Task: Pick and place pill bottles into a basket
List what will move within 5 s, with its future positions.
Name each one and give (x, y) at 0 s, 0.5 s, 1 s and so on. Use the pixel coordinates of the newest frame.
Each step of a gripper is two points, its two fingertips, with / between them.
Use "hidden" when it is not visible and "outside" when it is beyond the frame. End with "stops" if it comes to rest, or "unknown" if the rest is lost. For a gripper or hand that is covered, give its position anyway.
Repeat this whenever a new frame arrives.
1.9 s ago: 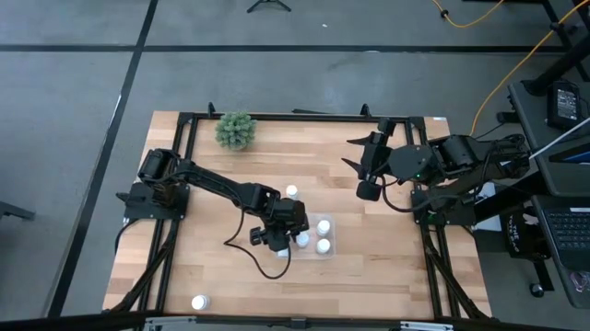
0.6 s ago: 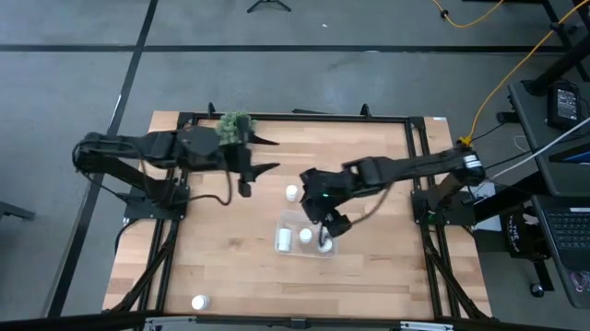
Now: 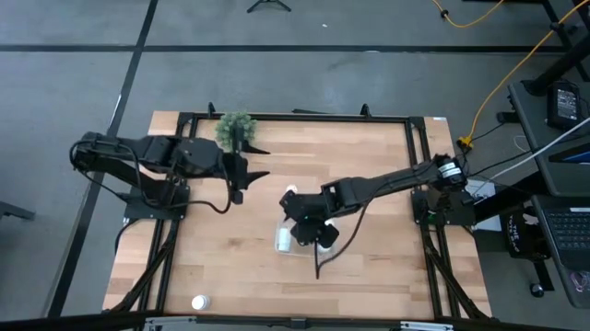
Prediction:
robot's right gripper: (301, 236)/(286, 222) (301, 245)/(285, 235) (300, 247)/(284, 238) (298, 250)/(281, 242) (298, 253)/(282, 245) (298, 251)/(282, 242) (299, 250)/(283, 241) (299, 249)/(283, 240) (294, 243)/(285, 237) stops

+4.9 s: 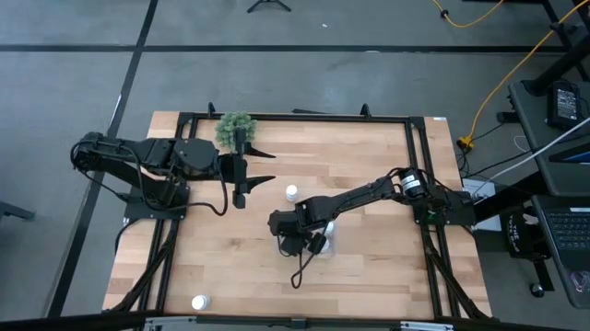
robot's right gripper: (293, 242)/(284, 237) (290, 244)/(281, 238) (292, 239)/(283, 234) (283, 234)/(275, 228) (288, 223)/(281, 216) (285, 218)/(283, 216) (289, 226)/(282, 219) (295, 232)/(284, 223) (292, 232)/(281, 224) (289, 233)/(277, 226) (289, 236)/(277, 228)

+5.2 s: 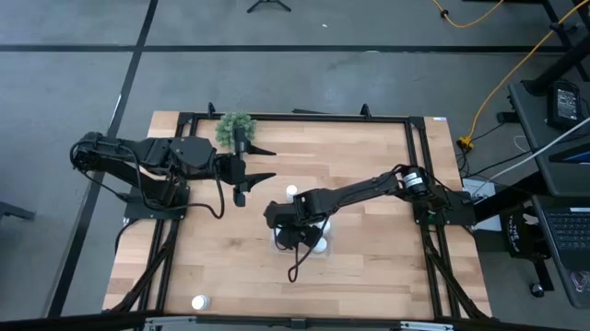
white pill bottle: (281, 234) (281, 233) (280, 233) (280, 233) hidden hidden hidden hidden hidden (300, 164) (298, 160)
robot's left gripper: (276, 154)/(276, 173) (276, 154)/(276, 172) (276, 153)/(276, 172) (276, 152)/(276, 170) (276, 152)/(276, 170) (276, 152)/(276, 170) (276, 152)/(276, 170) (276, 152)/(276, 170) (273, 149)/(274, 167) (258, 135)/(262, 153) (260, 137)/(263, 155)
robot's right gripper: (289, 236)/(277, 227) (290, 234)/(276, 224) (292, 234)/(278, 224) (290, 232)/(281, 226) (290, 227)/(283, 222) (285, 226)/(278, 220) (286, 226)/(279, 220) (293, 223)/(286, 216) (299, 200)/(294, 191) (317, 151)/(317, 140) (313, 141)/(315, 129)

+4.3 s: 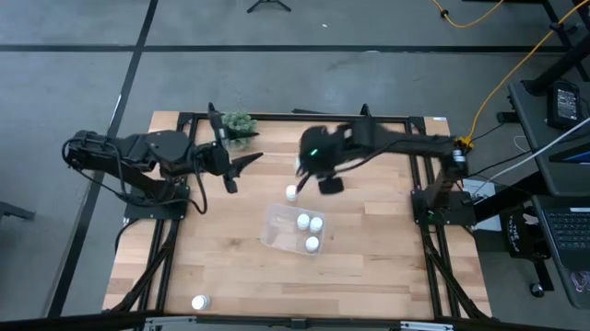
white pill bottle: (301, 165) (298, 162) (296, 158) (294, 154) (289, 161) (288, 163) (288, 165) stops
robot's left gripper: (259, 134)/(263, 152) (261, 139)/(265, 157) (260, 139)/(261, 159) (275, 140)/(273, 161) (288, 145)/(285, 166) (289, 149)/(285, 169) (288, 156)/(286, 170) (287, 161)/(285, 172) stops
robot's right gripper: (311, 173)/(309, 162) (318, 135)/(320, 124) (303, 157)/(305, 146) (292, 164)/(293, 153) (288, 169)/(289, 157) (284, 169)/(285, 158) (284, 170)/(285, 159) (284, 171)/(285, 159) (284, 172)/(286, 156) stops

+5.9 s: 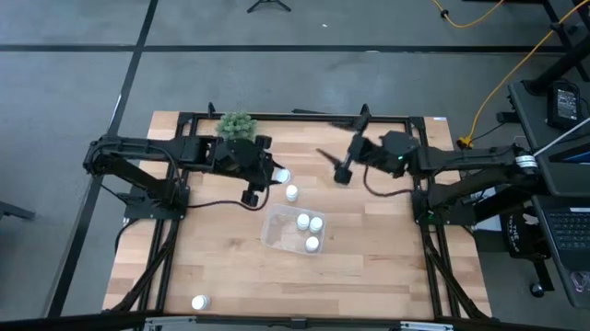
white pill bottle: (281, 176) (289, 197) (287, 211) (286, 225) (283, 232) stops
robot's left gripper: (284, 169)/(282, 180) (293, 192)/(290, 202) (290, 201)/(288, 212) (288, 223)/(286, 234) (285, 227)/(283, 237) (283, 225)/(282, 234) stops
robot's right gripper: (315, 151)/(325, 125) (335, 133)/(350, 107) (340, 126)/(356, 100) (339, 131)/(354, 105) (338, 136)/(352, 110) stops

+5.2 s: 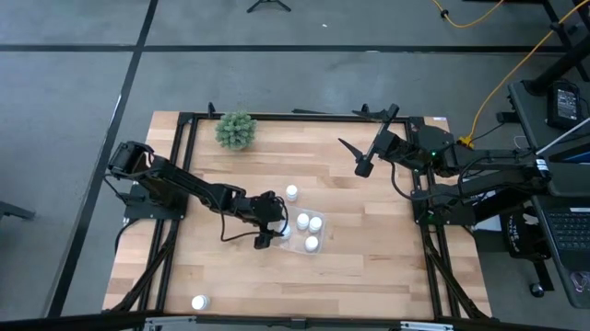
white pill bottle: (291, 193) (291, 193) (291, 193) (291, 193) (291, 193) (291, 193) (291, 193) (291, 193) (290, 193) (290, 192) (282, 178)
robot's left gripper: (285, 220)/(284, 235) (290, 218)/(288, 234) (291, 163)/(292, 180) (268, 110)/(278, 128) (226, 90)/(241, 108) (211, 94)/(225, 113) (216, 99)/(228, 119) stops
robot's right gripper: (338, 139)/(351, 112) (337, 140)/(351, 113) (330, 155)/(338, 128) (309, 170)/(307, 147) (288, 189)/(287, 169) (288, 195)/(288, 174) (291, 198)/(291, 178) (291, 200)/(290, 182) (291, 196)/(290, 186) (289, 196)/(289, 188) (282, 184)/(281, 175)

